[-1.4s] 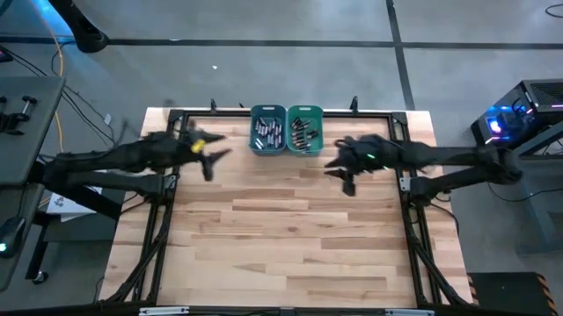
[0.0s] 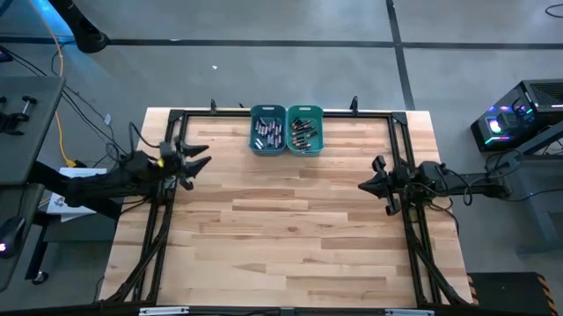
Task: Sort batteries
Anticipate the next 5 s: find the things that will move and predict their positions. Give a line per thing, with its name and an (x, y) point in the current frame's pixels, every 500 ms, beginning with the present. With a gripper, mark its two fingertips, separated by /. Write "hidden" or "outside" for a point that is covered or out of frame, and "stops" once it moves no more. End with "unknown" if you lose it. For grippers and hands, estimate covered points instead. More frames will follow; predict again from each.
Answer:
robot's left gripper: (209, 147)/(212, 157) (221, 161)/(223, 171) stops

